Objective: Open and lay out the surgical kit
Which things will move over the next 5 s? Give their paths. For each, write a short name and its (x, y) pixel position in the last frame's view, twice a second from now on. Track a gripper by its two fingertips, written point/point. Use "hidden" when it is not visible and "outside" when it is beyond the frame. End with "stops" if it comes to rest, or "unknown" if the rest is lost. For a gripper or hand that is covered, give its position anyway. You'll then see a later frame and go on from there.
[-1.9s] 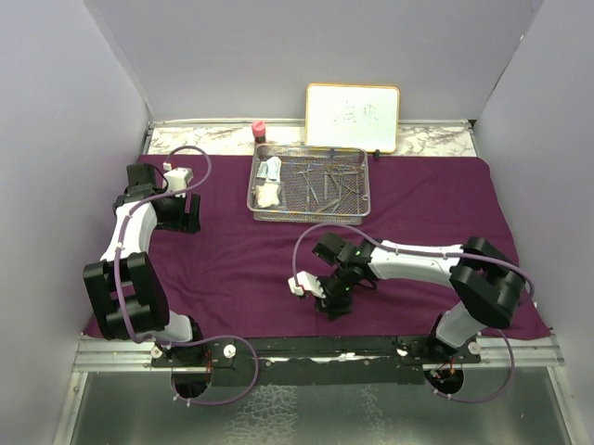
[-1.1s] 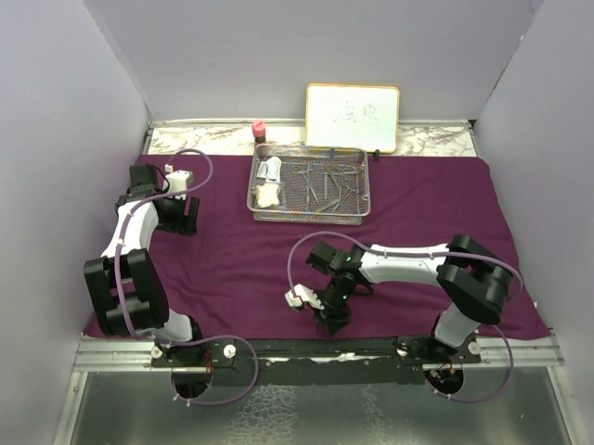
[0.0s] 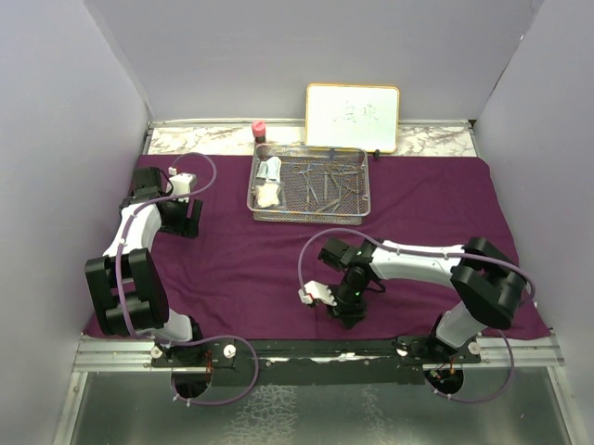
robot's left gripper: (174, 228)/(198, 233) (174, 228)/(198, 234) (168, 236)/(192, 244) (157, 251)/(181, 261) (158, 271)/(180, 283) (157, 271)/(180, 284) (156, 275)/(178, 288) (177, 201)/(201, 211) (230, 167)/(249, 172) (249, 171)/(264, 174) (253, 172)/(258, 173)
robot's right gripper: (347, 328)/(343, 320) (350, 335)/(345, 327) (361, 285)/(361, 276) (436, 269)/(442, 262) (463, 291)/(469, 285) (467, 294)/(473, 287) (469, 291)/(476, 283) (440, 237)/(452, 226) (411, 211)/(424, 204) (405, 212)/(416, 207) (403, 214)/(414, 210)

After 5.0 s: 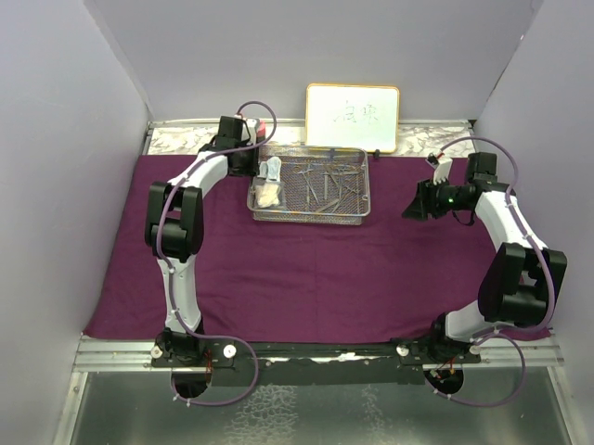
wire mesh instrument tray: (309, 184) (299, 188) (286, 190) (271, 188) (261, 186) stops
clear bag of cotton balls: (268, 195) (258, 199) (246, 201) (232, 198) (223, 197) stops
folded pale blue mask: (272, 169) (262, 173) (251, 174) (237, 173) (228, 172) stops
small flat white packet: (265, 170) (255, 174) (243, 175) (230, 174) (221, 172) stops
robot's left gripper: (253, 172)/(258, 173) (248, 178)/(252, 179) (221, 178)/(225, 178) (207, 176)/(211, 176) (206, 174)/(209, 174) (206, 174)/(210, 173) (205, 174)/(210, 173) (200, 176)/(211, 174) (194, 175)/(209, 174) (186, 166)/(206, 166) (185, 166)/(206, 166)
robot's right gripper: (403, 214)/(414, 210) (403, 216)/(414, 211) (403, 216)/(414, 212) (404, 216)/(414, 212) (399, 218)/(409, 213) (349, 255)/(353, 244) (332, 294)/(332, 283) (330, 304)/(328, 294) (340, 315)/(337, 306) (322, 296)/(320, 287) (311, 294)/(309, 286)

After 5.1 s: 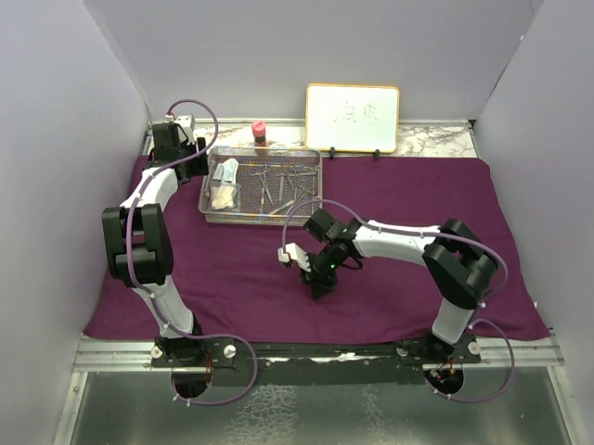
robot's left gripper: (185, 166)/(206, 166) (181, 158)/(202, 159) (180, 157)/(201, 159) (207, 160)/(227, 167) (247, 169)/(264, 179) (265, 167)/(281, 175) (272, 166)/(286, 172) (253, 177)/(266, 183) (256, 194)/(266, 198) stops
robot's right gripper: (312, 298)/(311, 291) (315, 315)/(313, 309) (320, 328)/(317, 322) (319, 283)/(317, 272) (358, 223)/(363, 215) (362, 221)/(368, 213) stops

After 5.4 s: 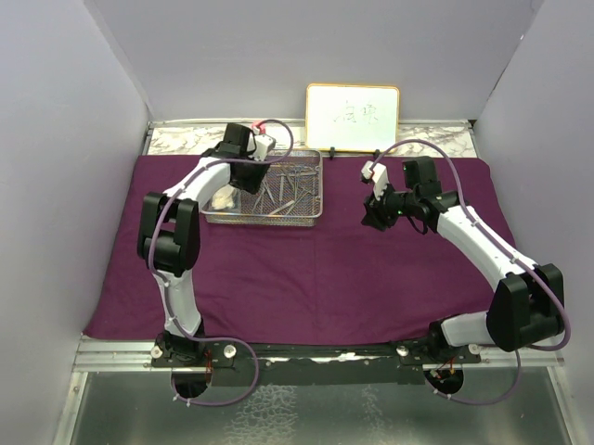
clear bag of cotton balls: (223, 197) (222, 197) (222, 197) (222, 198) (221, 198) (221, 198) (217, 200) (212, 201) (212, 244) stops
robot's left gripper: (245, 183)/(256, 190) (221, 183)/(233, 189) (225, 192)/(229, 193) (227, 189)/(228, 189) (214, 188)/(232, 197) (222, 199)/(228, 203) (226, 192)/(227, 192) (212, 201)/(213, 201) (211, 246)/(211, 246) (205, 242)/(219, 249) (204, 175)/(228, 189)

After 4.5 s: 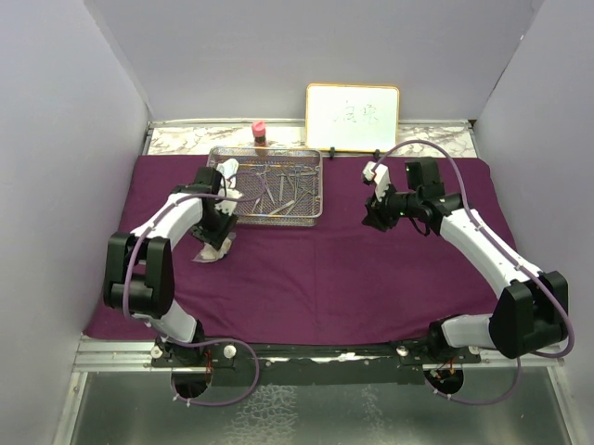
folded pale blue mask: (227, 173) (227, 173) (227, 173) (227, 173) (226, 173) (223, 173) (200, 207) (188, 238) (186, 250) (187, 248) hidden
robot's left gripper: (205, 241)/(219, 249) (204, 174)/(228, 188) (226, 166)/(240, 173) (226, 170)/(236, 176) (229, 176)/(231, 177) (229, 173)/(230, 173) (210, 191)/(210, 191) (185, 239)/(186, 240) (189, 251)/(190, 251) (181, 227)/(194, 232) (198, 169)/(215, 177)

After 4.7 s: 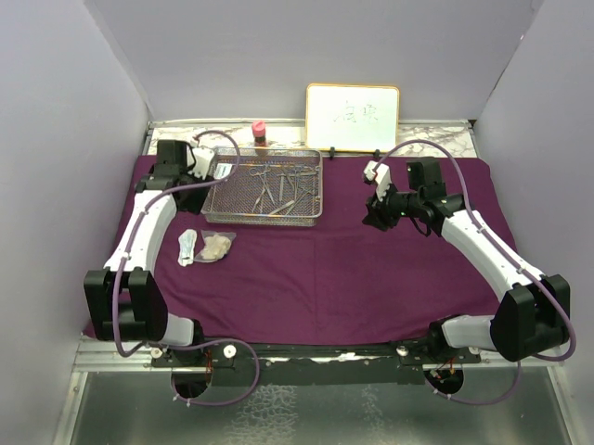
robot's left gripper: (180, 198)/(197, 206) (218, 159)/(234, 167) (225, 158)/(239, 165) (221, 162)/(235, 168) (222, 164)/(233, 168) (227, 165)/(232, 167) (233, 166)/(233, 166) (230, 169)/(233, 170) (217, 171)/(229, 175) (218, 176)/(231, 181) (223, 180)/(233, 184)

